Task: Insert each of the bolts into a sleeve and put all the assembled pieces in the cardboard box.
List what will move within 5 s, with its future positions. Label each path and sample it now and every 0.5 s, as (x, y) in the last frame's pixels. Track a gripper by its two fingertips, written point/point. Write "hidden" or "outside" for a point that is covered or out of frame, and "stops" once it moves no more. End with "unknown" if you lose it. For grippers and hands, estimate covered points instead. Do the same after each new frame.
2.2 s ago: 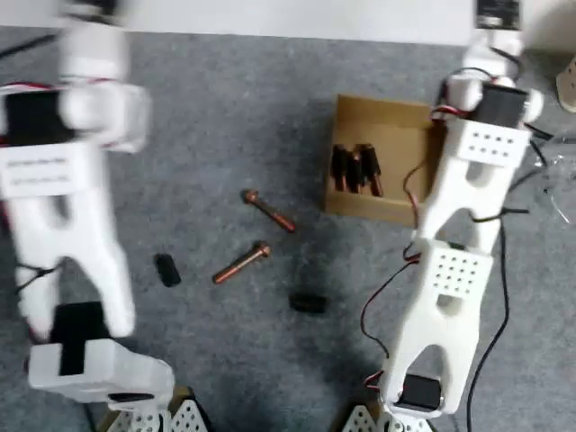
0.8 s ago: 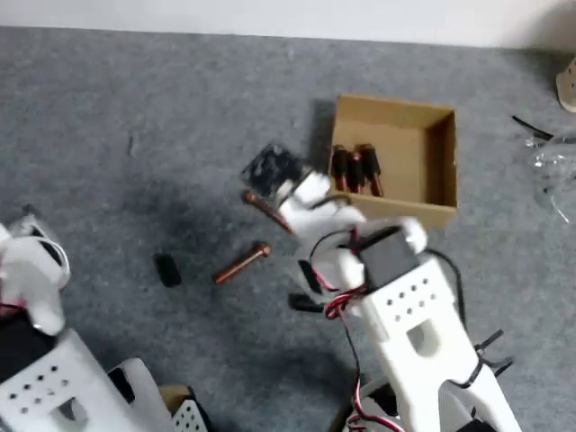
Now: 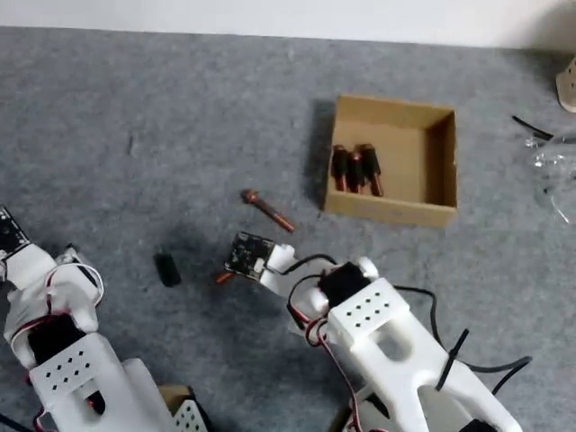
black sleeve: hidden hidden hidden hidden hidden (326, 262) (344, 260) (356, 262) (365, 256) (365, 252) (365, 250)
left gripper: (61, 253)/(72, 247) (64, 253)/(75, 247) (67, 253)/(78, 247) (70, 254)/(82, 247) (73, 251)/(84, 245) (81, 247)/(92, 241) (97, 241)/(108, 236) (114, 239)/(127, 234) (159, 227)/(177, 227) (187, 202)/(210, 200) (208, 196)/(234, 187)
right gripper: (296, 314)/(314, 290) (300, 314)/(314, 292) (303, 314)/(314, 294) (306, 311)/(314, 293) (309, 288)/(322, 275) (317, 267)/(335, 258) (334, 265)/(353, 259) (345, 266)/(365, 262) (354, 259)/(375, 257) (354, 255)/(375, 253) (354, 253)/(375, 250)

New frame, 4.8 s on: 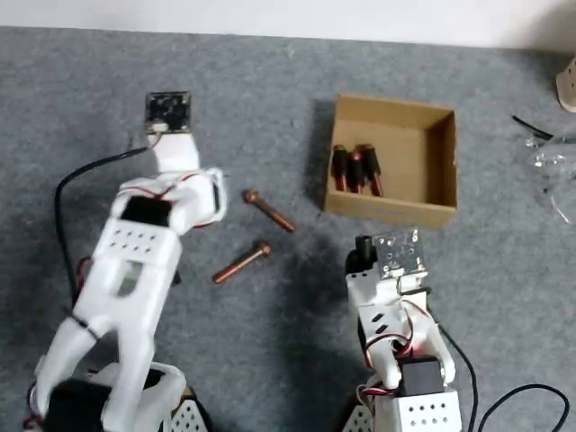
copper bolt: (268, 211) (268, 211) (268, 211) (265, 213) (249, 223) (240, 225) (230, 226) (228, 216) (227, 203) (223, 196) (223, 192)
black sleeve: (365, 250) (365, 250) (365, 250) (365, 250) (365, 250) (365, 250) (365, 250) (362, 249) (357, 248) (324, 244) (289, 241)
left gripper: (198, 193)/(224, 184) (224, 202)/(249, 192) (246, 209)/(268, 199) (249, 210)/(264, 201) (240, 210)/(251, 207) (230, 210)/(242, 207) (221, 210)/(232, 206) (220, 201)/(232, 200) (220, 191)/(235, 193) (211, 183)/(226, 185) (204, 177)/(221, 176)
right gripper: (354, 253)/(375, 250) (354, 253)/(375, 250) (354, 253)/(375, 250) (354, 253)/(375, 250) (354, 253)/(375, 250) (354, 253)/(375, 250) (354, 253)/(375, 250) (350, 252)/(372, 248) (346, 250)/(367, 246) (313, 247)/(332, 238) (278, 244)/(296, 234)

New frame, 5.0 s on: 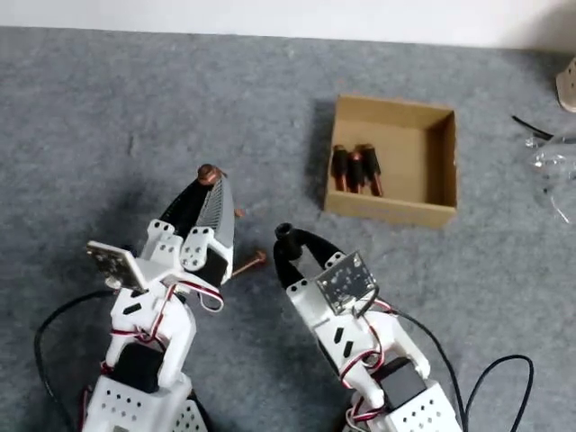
copper bolt: (223, 192) (261, 207) (273, 217) (250, 205) (246, 204) (249, 208) (251, 210) (254, 211) (259, 215) (272, 226) (286, 236)
black sleeve: (289, 241) (288, 242) (288, 242) (285, 239) (281, 242) (279, 244) (278, 244) (277, 243) (277, 242) (281, 239) (287, 238)
left gripper: (204, 177)/(221, 176) (238, 190)/(260, 188) (252, 197)/(274, 197) (229, 186)/(250, 183) (224, 185)/(244, 181) (227, 188)/(247, 183) (228, 189)/(249, 185) (231, 191)/(252, 187) (237, 195)/(258, 191) (252, 208)/(272, 205) (239, 201)/(267, 198)
right gripper: (278, 244)/(296, 234) (276, 245)/(295, 235) (276, 245)/(296, 234) (274, 244)/(293, 230) (271, 246)/(289, 233) (269, 248)/(287, 235) (268, 248)/(286, 235) (266, 247)/(285, 234) (266, 245)/(285, 233) (271, 244)/(290, 230) (276, 240)/(296, 227)

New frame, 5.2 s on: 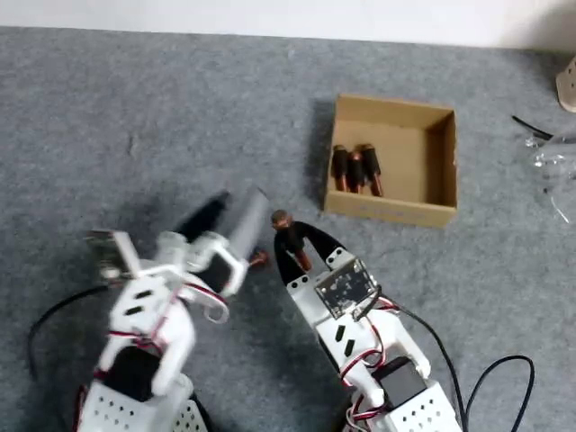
copper bolt: (292, 240) (310, 233) (333, 223) (356, 218) (365, 219) (364, 210) (374, 190) (383, 169) hidden hidden hidden
black sleeve: (291, 238) (309, 229) (332, 220) (356, 215) (366, 214) (361, 214) hidden hidden hidden hidden hidden
left gripper: (226, 193)/(260, 190) (172, 184)/(193, 173) (158, 203)/(169, 201) (147, 215)/(153, 217) (144, 215)/(149, 217) (144, 215)/(149, 217) (144, 215)/(149, 217) (144, 215)/(149, 217) (144, 215)/(149, 217) (144, 215)/(149, 217) (133, 217)/(139, 218)
right gripper: (279, 238)/(299, 226) (297, 229)/(318, 219) (321, 219)/(342, 212) (344, 212)/(365, 208) (354, 211)/(376, 207) (353, 204)/(374, 199) (363, 185)/(383, 180) (372, 165)/(392, 162) (376, 158)/(398, 156) (375, 160)/(402, 159) (312, 203)/(336, 194)

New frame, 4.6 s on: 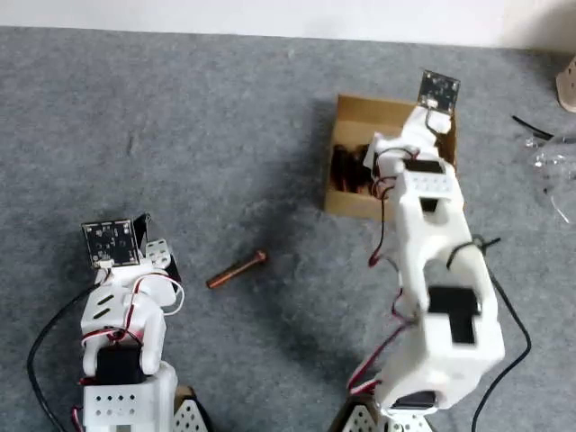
black sleeve: (167, 270) (167, 270) (167, 270) (167, 270) (167, 270) hidden hidden hidden hidden hidden (369, 212)
left gripper: (144, 215)/(149, 217) (130, 217)/(136, 218) (103, 230)/(110, 229) (48, 275)/(55, 270) (1, 346)/(3, 333) (4, 342)/(16, 333) stops
right gripper: (374, 160)/(402, 160) (297, 214)/(319, 203) (247, 257)/(266, 239) (237, 287)/(256, 268) (210, 302)/(228, 282) (161, 281)/(186, 267) (157, 279)/(183, 267) (167, 268)/(185, 260) (168, 266)/(185, 258) (242, 181)/(262, 179) (324, 204)/(345, 207)

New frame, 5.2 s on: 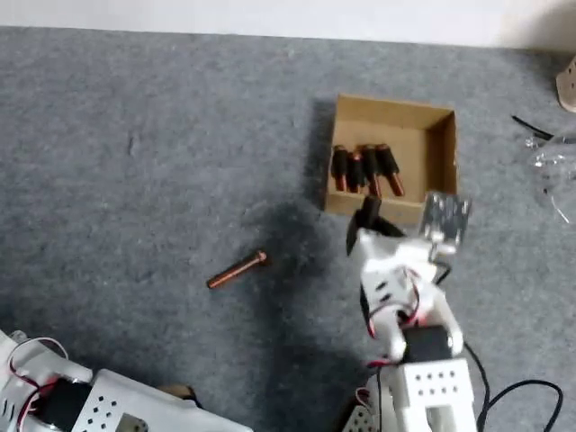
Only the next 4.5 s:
black sleeve: (369, 212) (369, 216) stops
left gripper: (4, 342)/(16, 333) (17, 297)/(35, 298) (29, 253)/(54, 263) (92, 234)/(118, 254) (230, 256)/(249, 283) (230, 272)/(248, 293) (234, 261)/(251, 281) (238, 250)/(255, 270) (245, 255)/(256, 269) (248, 254)/(255, 264)
right gripper: (357, 213)/(378, 219) (358, 218)/(379, 222) stops

